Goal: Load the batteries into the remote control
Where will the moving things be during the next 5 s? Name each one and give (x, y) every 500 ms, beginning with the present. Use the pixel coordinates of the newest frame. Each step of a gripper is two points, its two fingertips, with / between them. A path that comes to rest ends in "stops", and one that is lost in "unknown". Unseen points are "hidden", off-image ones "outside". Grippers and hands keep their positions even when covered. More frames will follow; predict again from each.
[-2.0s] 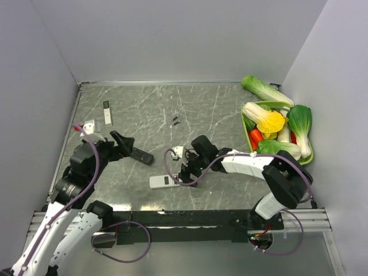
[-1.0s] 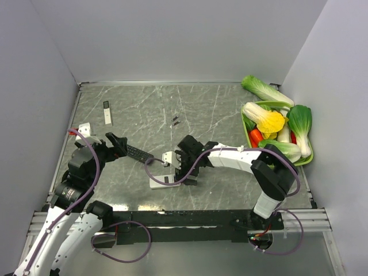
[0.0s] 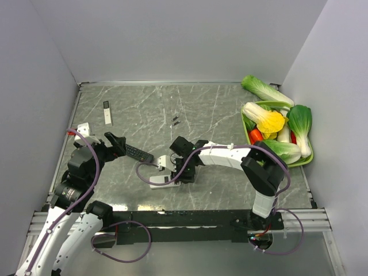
robot's left gripper: (103, 142)/(123, 137) (102, 142)/(122, 137) (98, 143)/(118, 136) (96, 144)/(116, 137) (96, 144)/(116, 136) (96, 144)/(116, 136) (96, 144)/(116, 136) (96, 144)/(116, 136) (97, 144)/(117, 137) (115, 150)/(134, 144) (138, 172)/(156, 167)
robot's right gripper: (185, 182)/(184, 173) (182, 182)/(180, 172) (180, 185)/(178, 175) (179, 184)/(177, 175) (179, 183)/(177, 174) (180, 182)/(178, 172) (181, 183)/(178, 172) (181, 183)/(178, 172) (178, 183)/(175, 169) (183, 177)/(190, 163) (181, 173)/(193, 171)

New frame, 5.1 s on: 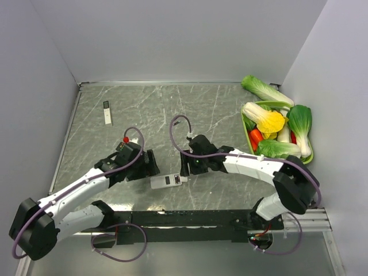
robot's left gripper: (140, 175)/(158, 171) (143, 182)/(161, 178) (147, 183)/(162, 180) (151, 181)/(161, 179) stops
robot's right gripper: (181, 174)/(192, 172) (182, 176)/(191, 175) (181, 176)/(190, 175) (179, 179)/(188, 177) (178, 179)/(185, 176) (176, 179)/(182, 175) (176, 179)/(183, 176) (176, 176)/(186, 174) (181, 176)/(190, 174) (179, 178)/(185, 177) (180, 178)/(184, 178)

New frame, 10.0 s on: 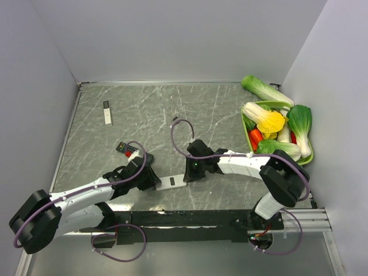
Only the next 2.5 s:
robot's left gripper: (155, 183)/(160, 181) (155, 183)/(160, 181) (148, 180)/(159, 175) (126, 160)/(143, 150) (74, 149)/(90, 137) (50, 158)/(62, 145)
robot's right gripper: (184, 180)/(186, 180) (184, 181)/(185, 181) (183, 176)/(190, 175) (203, 152)/(220, 150) (245, 139)/(266, 142) (257, 140)/(278, 144)

